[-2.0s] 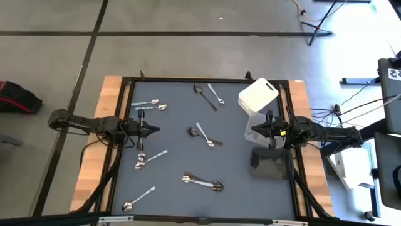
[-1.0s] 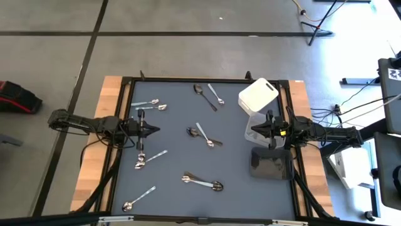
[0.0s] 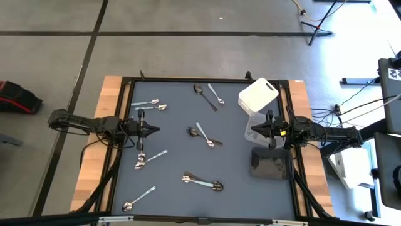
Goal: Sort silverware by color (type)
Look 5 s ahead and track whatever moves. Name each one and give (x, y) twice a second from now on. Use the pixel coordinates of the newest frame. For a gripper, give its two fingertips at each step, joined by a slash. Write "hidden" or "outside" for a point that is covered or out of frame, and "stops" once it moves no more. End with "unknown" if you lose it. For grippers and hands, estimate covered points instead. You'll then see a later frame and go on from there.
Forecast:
robot's left gripper: (160, 129)/(160, 129) (160, 129)/(160, 129) (160, 129)/(160, 129) (160, 128)/(160, 129) (157, 121)/(157, 121) (153, 120)/(153, 120) stops
robot's right gripper: (251, 129)/(251, 129) (251, 129)/(251, 129) (252, 127)/(252, 127) (253, 119)/(253, 119) (238, 120)/(238, 120) (213, 125)/(213, 124) (204, 128)/(207, 124) (201, 133)/(204, 128) (202, 132)/(204, 129) (202, 132)/(204, 130) (204, 129)/(204, 129)

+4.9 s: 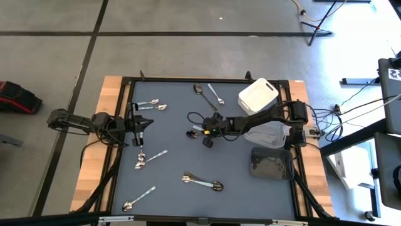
small silver spoon: (207, 132) (217, 120) (228, 110) (241, 105) (255, 101) (257, 99) stops
robot's right gripper: (204, 130)/(204, 129) (208, 122)/(208, 121) (228, 105)/(228, 105) (250, 93)/(250, 93) (252, 99)/(253, 98) (249, 96)/(249, 96) (253, 90)/(253, 89) (246, 92)/(250, 89) (234, 104)/(238, 99) (214, 129)/(216, 123) (206, 133)/(207, 128)

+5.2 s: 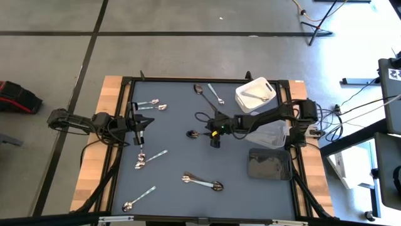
large dark spoon: (202, 134) (202, 133) (204, 131) (215, 127) (236, 124) (251, 125) (260, 127) stops
robot's right gripper: (204, 134)/(205, 128) (205, 133)/(206, 132) (206, 132)/(206, 132) (216, 127)/(216, 126) (241, 124)/(241, 124) (258, 129)/(258, 129) (265, 127)/(265, 127) (265, 129)/(265, 128) (263, 128)/(266, 125) (240, 122)/(243, 118) (227, 114)/(230, 110)

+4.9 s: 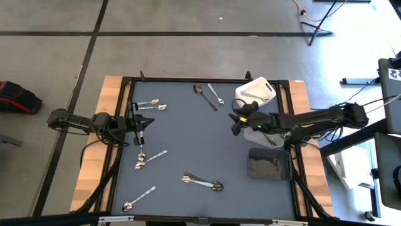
large dark spoon: (204, 96) (204, 96) (204, 96) (204, 96) (204, 96) (204, 97) (204, 99) (204, 107) stops
robot's right gripper: (229, 114)/(232, 110) (215, 107)/(221, 102) (205, 99)/(210, 94) (204, 101)/(210, 96) (206, 104)/(211, 100) (209, 105)/(209, 105) (208, 105)/(208, 104) (208, 109)/(208, 109) (203, 108)/(205, 105) (204, 109)/(206, 106) (205, 110)/(205, 110)

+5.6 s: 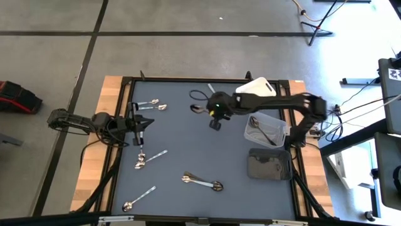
large dark spoon: (207, 111) (228, 116) (255, 122) (261, 128) stops
robot's right gripper: (210, 114)/(210, 114) (232, 118)/(232, 118) (259, 123)/(259, 123) (265, 127)/(265, 127) (264, 128)/(266, 127) (237, 130)/(239, 125) (219, 123)/(222, 118) (215, 100)/(219, 97) (213, 95)/(217, 92) stops

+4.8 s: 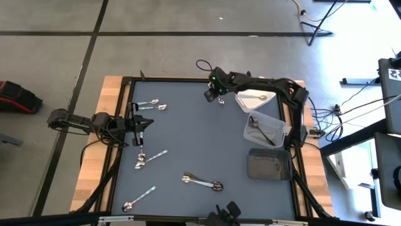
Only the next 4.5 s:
small silver spoon: (216, 95) (215, 95) (215, 95) (211, 97) (220, 103) (239, 101) (251, 100) stops
robot's right gripper: (211, 92)/(216, 90) (213, 97)/(217, 94) (214, 96)/(214, 96) (211, 96)/(212, 96) (218, 104)/(218, 104) (241, 100)/(241, 100) (254, 98)/(255, 98) (254, 97)/(254, 97) stops

